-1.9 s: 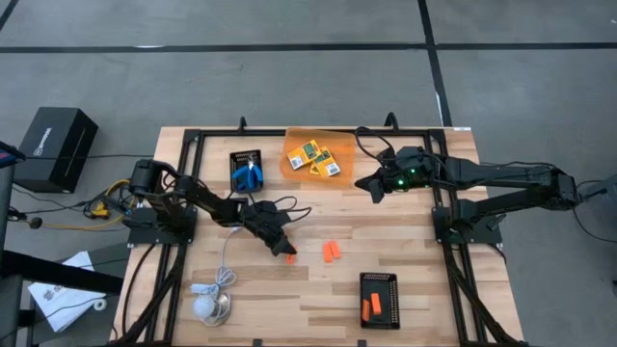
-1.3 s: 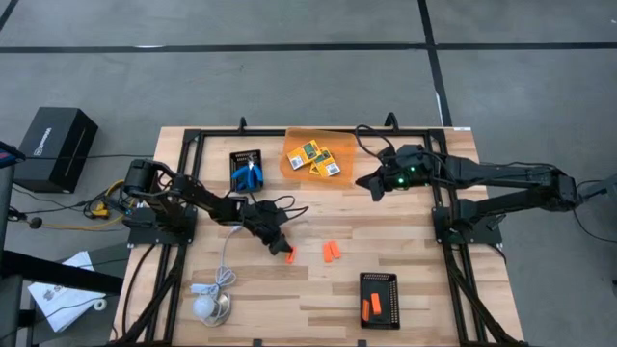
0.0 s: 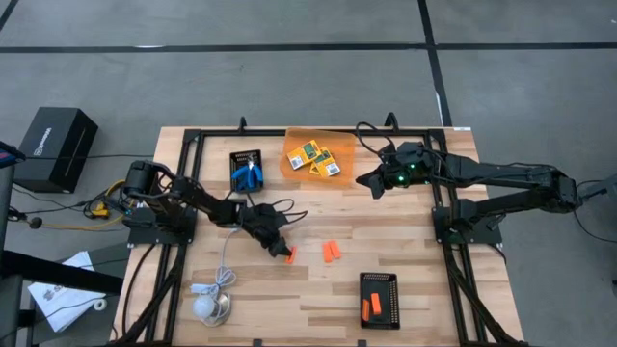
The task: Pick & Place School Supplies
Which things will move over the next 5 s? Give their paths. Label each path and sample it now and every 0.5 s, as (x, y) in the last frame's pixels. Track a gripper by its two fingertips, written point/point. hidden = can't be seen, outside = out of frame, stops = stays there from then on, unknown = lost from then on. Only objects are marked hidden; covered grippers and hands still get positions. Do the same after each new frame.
robot's left gripper: (285, 257)/(287, 259) (285, 256)/(288, 258) (285, 256)/(287, 258) (285, 256)/(286, 258) (284, 257)/(286, 259) (283, 258)/(285, 260) (284, 255)/(286, 257) (292, 226)/(294, 228) (300, 227)/(300, 228) (297, 255)/(297, 255) (298, 248)/(298, 248)
robot's right gripper: (356, 180)/(358, 179) (356, 176)/(357, 175) (356, 176)/(357, 175) (356, 176)/(357, 175) (356, 178)/(357, 177) (355, 180)/(357, 179) (355, 180)/(357, 179) (350, 170)/(351, 168) stops

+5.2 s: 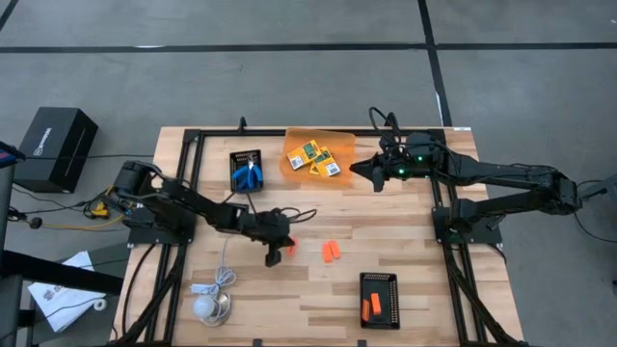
robot's left gripper: (296, 245)/(296, 245) (288, 248)/(288, 248) (280, 245)/(280, 245) (291, 230)/(291, 230) (296, 238)/(296, 238) (292, 244)/(292, 244) (284, 247)/(284, 247) (290, 240)/(290, 240) (289, 245)/(289, 245) stops

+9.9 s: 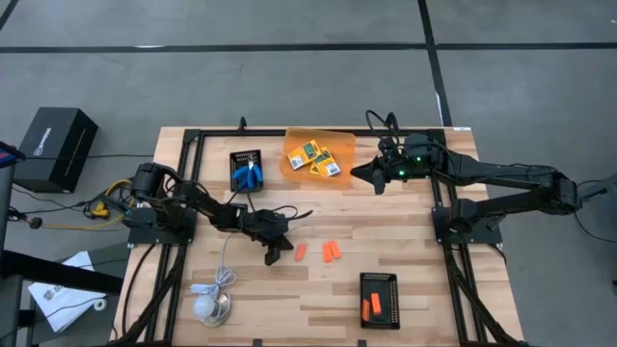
robot's left gripper: (290, 250)/(290, 250) (296, 242)/(296, 242) (299, 246)/(299, 246) (304, 251)/(304, 251) (295, 255)/(295, 255) (292, 255)/(292, 255) (290, 251)/(290, 251) (285, 231)/(283, 238) (271, 204)/(271, 210) (268, 199)/(268, 205) (267, 200)/(266, 207)
robot's right gripper: (350, 172)/(351, 171) (350, 172)/(351, 170) (350, 172)/(351, 170) (350, 172)/(351, 170) (350, 172)/(351, 171) (350, 172)/(351, 171) (350, 174)/(351, 172) (348, 180)/(349, 179) (327, 209)/(332, 206) (302, 242)/(309, 242) (292, 260)/(299, 260)

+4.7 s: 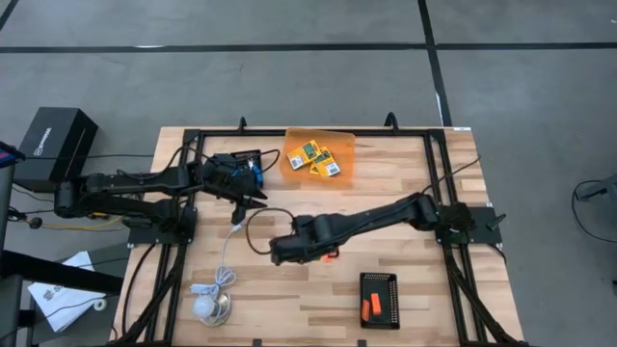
orange eraser: hidden (299, 254) (299, 254) (299, 254) (299, 254) (299, 253) (300, 251) hidden (310, 229) hidden hidden
robot's right gripper: (296, 252)/(303, 252) (288, 257)/(297, 256) (292, 252)/(307, 250) (290, 257)/(303, 256) (292, 256)/(305, 254) (293, 251)/(306, 249) (292, 253)/(304, 251) (297, 250)/(299, 250) (299, 234)/(300, 233) (335, 232)/(337, 232) (373, 288)/(374, 287)

